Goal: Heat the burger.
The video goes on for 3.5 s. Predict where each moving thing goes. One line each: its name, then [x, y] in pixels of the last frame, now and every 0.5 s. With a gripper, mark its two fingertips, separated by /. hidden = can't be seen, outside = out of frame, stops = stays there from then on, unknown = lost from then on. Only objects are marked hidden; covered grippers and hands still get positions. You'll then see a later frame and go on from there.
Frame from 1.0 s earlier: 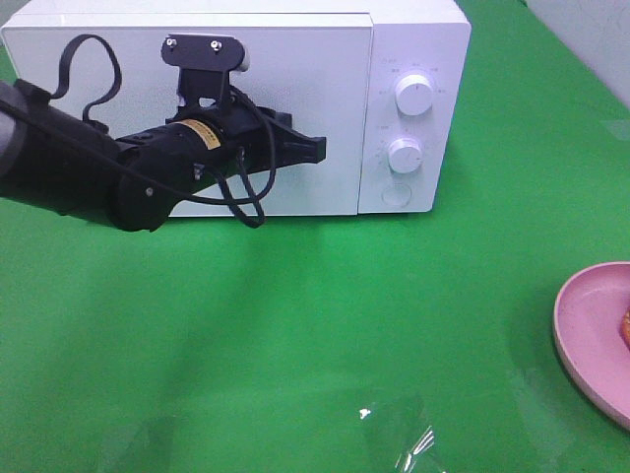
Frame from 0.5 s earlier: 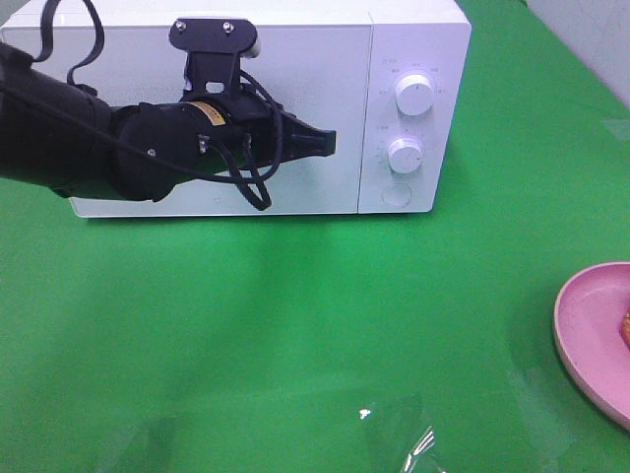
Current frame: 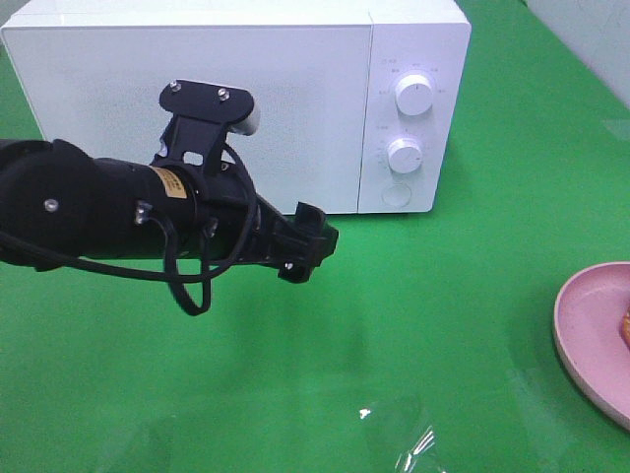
black robot gripper: [329, 251]/[335, 234] [224, 276]/[231, 257] [160, 291]/[168, 271] outside outside outside outside outside

